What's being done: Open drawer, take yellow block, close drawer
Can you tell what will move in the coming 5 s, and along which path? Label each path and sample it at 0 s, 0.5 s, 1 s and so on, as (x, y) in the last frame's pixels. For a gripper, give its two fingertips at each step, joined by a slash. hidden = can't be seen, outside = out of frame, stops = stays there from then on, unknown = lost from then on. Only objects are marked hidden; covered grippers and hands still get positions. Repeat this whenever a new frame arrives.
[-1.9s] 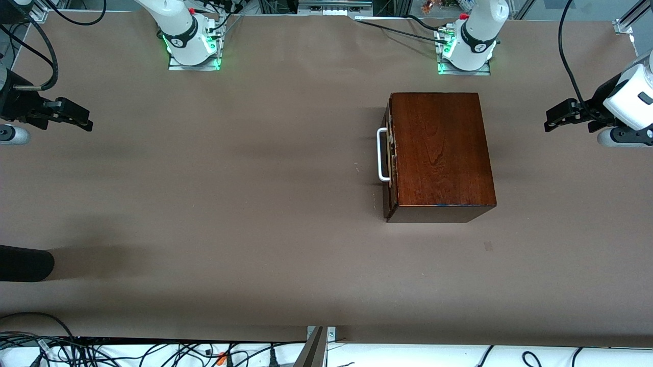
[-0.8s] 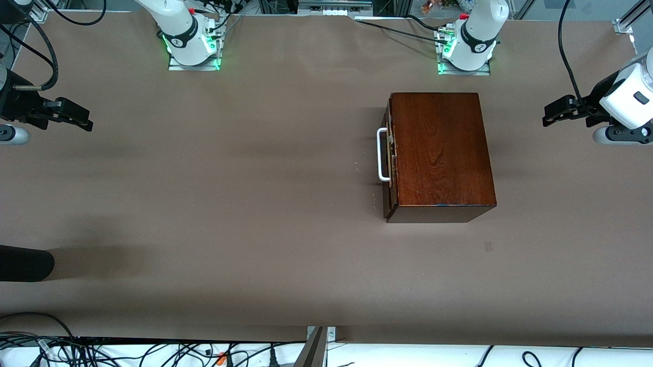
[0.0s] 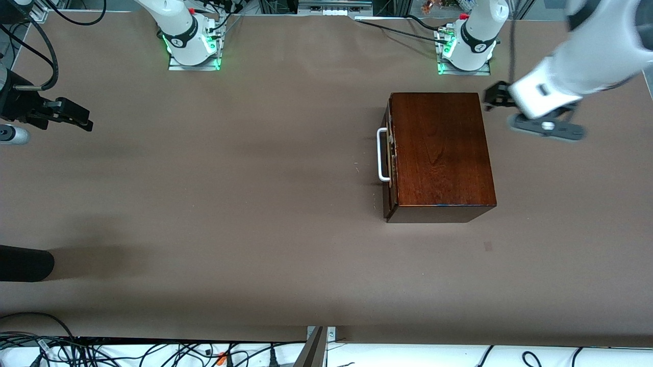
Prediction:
wooden drawer with white handle: (431, 156) (431, 156) (431, 156) (431, 156) (431, 156) (431, 156) (431, 156) (430, 156) (423, 156) (413, 156) (407, 156)
robot's left gripper: (488, 107)/(527, 115) (394, 124)/(429, 131) (359, 142)/(390, 146) (357, 150)/(388, 152) (358, 149)/(387, 150) (355, 149)/(383, 150) (353, 151)/(381, 151) (352, 153)/(380, 152) (345, 153)/(373, 152) (334, 153)/(362, 153) (327, 154)/(355, 154)

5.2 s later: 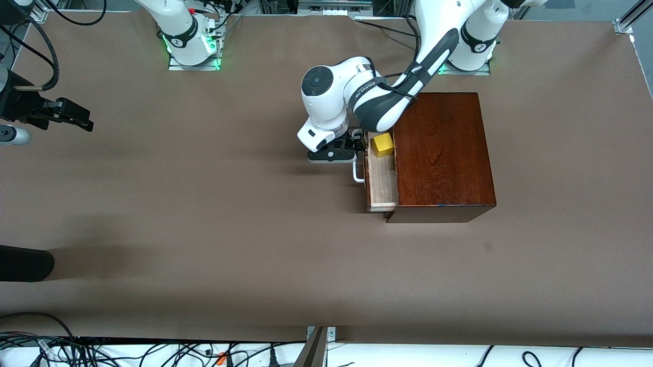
robot's left gripper: (326, 154)/(354, 154) (318, 157)/(347, 156) (349, 148)/(384, 149) (432, 154)/(472, 152) (510, 136)/(553, 139) (542, 125)/(584, 127) (537, 120)/(578, 122) stops
robot's right gripper: (49, 126)/(89, 127) (49, 126)/(89, 127) (49, 126)/(90, 127) (70, 125)/(110, 126) (165, 106)/(198, 121) (281, 87)/(298, 114) (353, 95)/(358, 123) (379, 109)/(382, 135) (374, 124)/(377, 150) (377, 127)/(380, 152) (378, 136)/(380, 151)

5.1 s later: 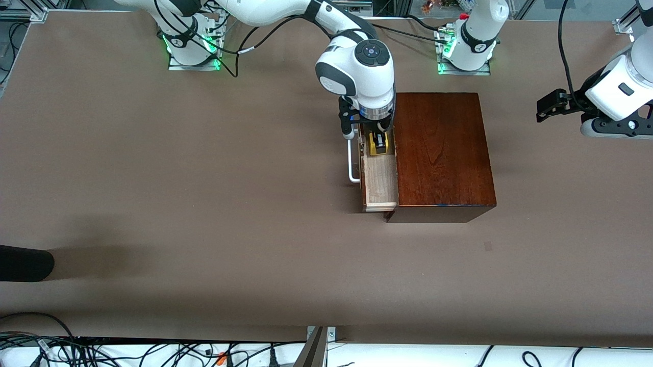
wooden drawer with white handle: (402, 156) (402, 156) (402, 156) (402, 156) (402, 156) (402, 156) (402, 156) (402, 156) (403, 156) (412, 156) (422, 156)
yellow block: (379, 144) (375, 126) (316, 133) (247, 144) (178, 157) (119, 173) (125, 190) (129, 200) stops
robot's left gripper: (539, 118)/(581, 120) (539, 117)/(580, 119) (539, 116)/(580, 118) (534, 108)/(575, 111) (475, 101)/(511, 112) (394, 102)/(419, 126) (347, 119)/(357, 148) (340, 141)/(337, 169) (345, 146)/(342, 173) (357, 145)/(355, 173) (366, 144)/(365, 173)
robot's right gripper: (378, 137)/(380, 151) (376, 120)/(378, 136) (334, 111)/(341, 128) (243, 133)/(257, 147) (141, 147)/(159, 155) (111, 168)/(128, 170) (118, 192)/(132, 192) (122, 199)/(136, 199) (117, 201)/(137, 201) (111, 200)/(137, 199) (95, 184)/(122, 182)

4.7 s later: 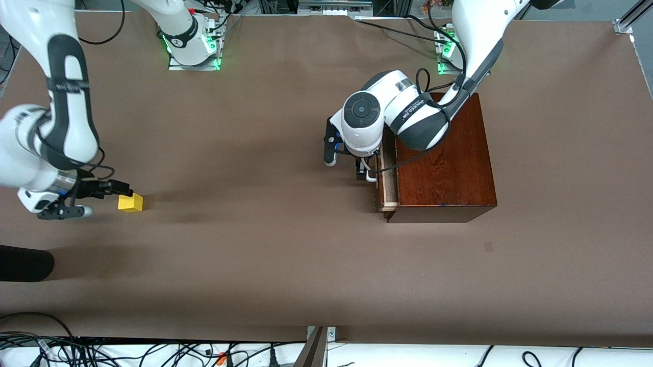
robot's left gripper: (363, 145)/(361, 173) (369, 144)/(368, 173) (383, 150)/(384, 179) (383, 149)/(384, 179) (386, 149)/(385, 179) (388, 149)/(388, 179) (388, 150)/(388, 179) (371, 141)/(375, 172) (419, 132)/(438, 163) (487, 134)/(520, 157) (521, 140)/(562, 144)
robot's right gripper: (104, 195)/(131, 194) (84, 174)/(113, 173) (56, 157)/(93, 156) (53, 137)/(94, 138) (51, 127)/(92, 128) stops

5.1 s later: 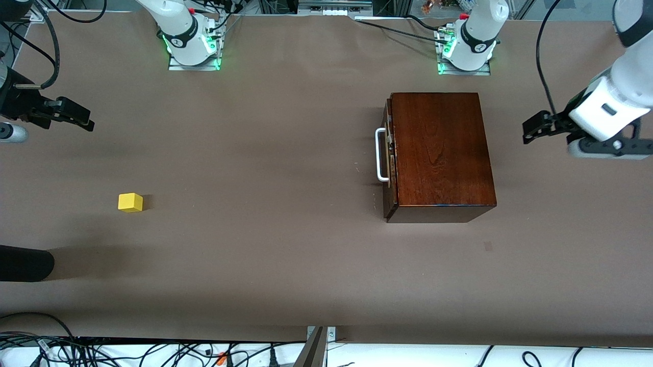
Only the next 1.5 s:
robot's left gripper: (526, 139)/(566, 141) (548, 128)/(589, 127) stops

